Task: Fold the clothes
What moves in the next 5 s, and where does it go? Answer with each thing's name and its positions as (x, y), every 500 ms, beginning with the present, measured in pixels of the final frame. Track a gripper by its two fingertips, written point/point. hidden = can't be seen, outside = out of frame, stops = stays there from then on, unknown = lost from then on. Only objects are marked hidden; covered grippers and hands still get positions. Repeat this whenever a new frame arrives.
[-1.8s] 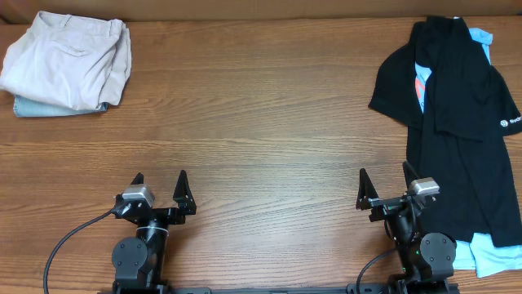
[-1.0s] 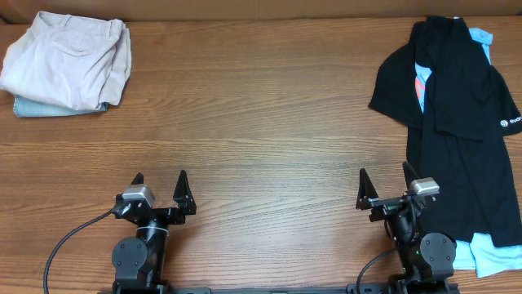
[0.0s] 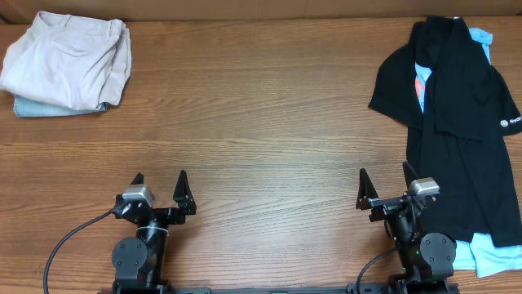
robot's left gripper: (143, 174)/(183, 171) (143, 174)/(183, 171) (143, 174)/(183, 171) (143, 174)/(183, 171) (143, 174)/(183, 171) (143, 174)/(183, 171) (143, 174)/(183, 171) (143, 174)/(183, 171) (143, 174)/(183, 171) (154, 171)/(194, 175) (140, 155)/(186, 154)
robot's right gripper: (363, 170)/(404, 163) (363, 170)/(404, 163) (362, 170)/(404, 163) (362, 170)/(404, 163) (363, 170)/(404, 163) (363, 170)/(404, 163) (363, 170)/(404, 163) (362, 170)/(404, 163) (362, 170)/(404, 163) (354, 176)/(394, 163) (371, 145)/(418, 133)

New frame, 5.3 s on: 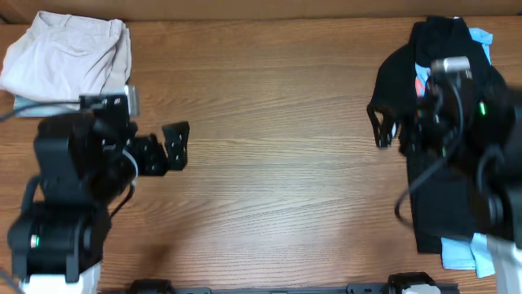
black T-shirt: (463, 133) (463, 133) (463, 133) (463, 133) (463, 133) (462, 133) (435, 132) (368, 138) (316, 161) (281, 182) (274, 186)
robot's left gripper: (139, 127)/(186, 124) (156, 122)/(198, 116) (160, 122)/(200, 117) (160, 121)/(201, 116) (160, 116)/(200, 112) (160, 115)/(200, 111) (159, 107)/(199, 103) (103, 96)/(144, 83) (85, 100)/(128, 86) (105, 93)/(149, 87) (191, 86)/(227, 97)
robot's right gripper: (368, 104)/(415, 96) (399, 83)/(440, 100) (467, 103)/(488, 133) (468, 112)/(483, 137) (477, 126)/(477, 126) (478, 118)/(478, 118) (444, 96)/(444, 96) (290, 116)/(290, 116) (211, 201)/(217, 196) (280, 111)/(312, 110) (322, 96)/(355, 104)

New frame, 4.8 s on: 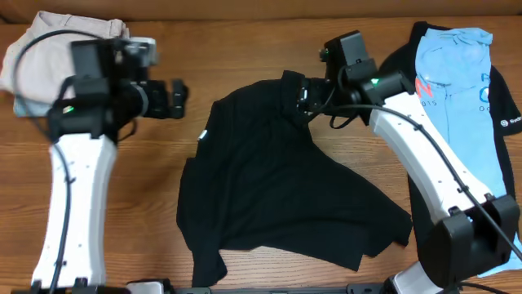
black T-shirt: (274, 186) (274, 186) (274, 186) (245, 166) (217, 158) (217, 158) (217, 158) (217, 158) (214, 159) (217, 169) (221, 171)
robot's left gripper: (150, 88)/(192, 92) (234, 101)/(265, 118) (227, 120)/(258, 133) (178, 114)/(213, 116) (140, 83)/(180, 80) (129, 77)/(175, 68) (128, 113)/(181, 105) (153, 101)/(198, 99) (160, 99)/(203, 98) stops
robot's right gripper: (300, 99)/(333, 103) (351, 96)/(384, 109) (357, 99)/(391, 114) (356, 106)/(391, 121) (353, 105)/(389, 120) (339, 141)/(376, 148) (317, 160)/(351, 166) (321, 140)/(349, 147) (300, 166)/(318, 166) (301, 218)/(320, 218) (344, 151)/(368, 160)

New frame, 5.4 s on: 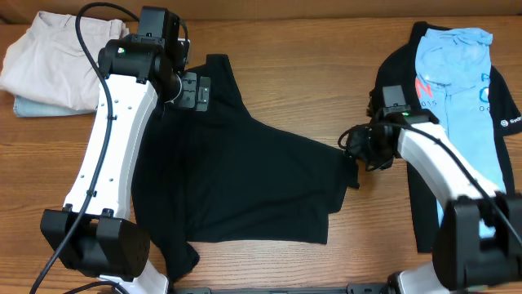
black T-shirt: (224, 171) (224, 171) (220, 171) (214, 171) (214, 171) (214, 171) (214, 171) (220, 171) (228, 168) stops
robot's left gripper: (160, 98)/(204, 101) (160, 98)/(204, 100) (160, 93)/(204, 95) (155, 93)/(198, 95) (155, 93)/(199, 95) (155, 93)/(199, 94) (156, 96)/(199, 97) (161, 60)/(204, 61) (213, 76)/(247, 78) (198, 85)/(224, 77) (201, 91)/(219, 84)
robot's right gripper: (346, 151)/(365, 159) (345, 155)/(346, 155) (298, 179)/(298, 179) (271, 199)/(293, 195) (291, 193)/(315, 192) (286, 202)/(305, 202) (288, 206)/(294, 206) (323, 167)/(323, 167) (357, 142)/(357, 142) stops

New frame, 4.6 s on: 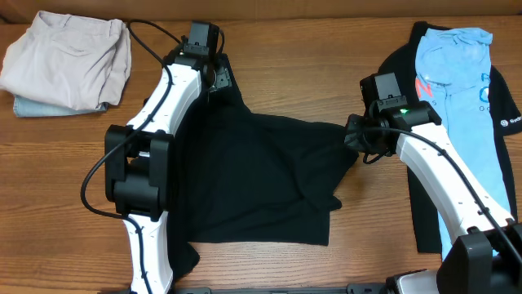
black T-shirt: (230, 167) (230, 167) (230, 167) (230, 167) (232, 161) stops
robot's left gripper: (200, 85)/(221, 78) (200, 89)/(219, 82) (204, 84)/(215, 80) (209, 87)/(214, 85) (209, 60)/(210, 60) (202, 65)/(214, 62) (210, 73)/(229, 68) (214, 68)/(228, 64) (215, 69)/(228, 65) (216, 71)/(228, 68) (224, 68)/(225, 68)

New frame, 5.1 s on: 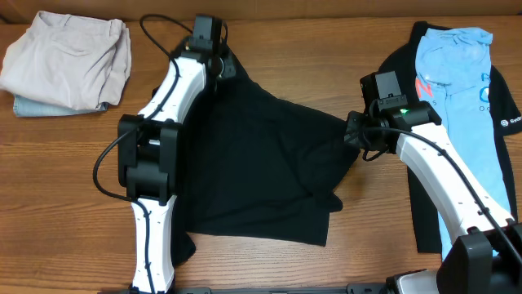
black T-shirt: (233, 157) (240, 143) (237, 135) (232, 140) (240, 151) (249, 163) (250, 96) (251, 28) (248, 46) (246, 86) (253, 135)
robot's left gripper: (224, 66)/(224, 66) (177, 7)/(177, 7) (101, 23)/(101, 23) (82, 62)/(82, 62) (26, 111)/(27, 110) (51, 65)/(51, 65) outside outside (123, 48)/(123, 48) (127, 76)/(127, 76) (126, 143)/(127, 143)
robot's right gripper: (356, 137)/(356, 137) (366, 106)/(366, 106) (379, 93)/(379, 93) (407, 123)/(407, 123) (443, 148)/(443, 148) (415, 91)/(416, 91) outside outside (366, 58)/(366, 58) (378, 98)/(378, 98) (393, 159)/(393, 159)

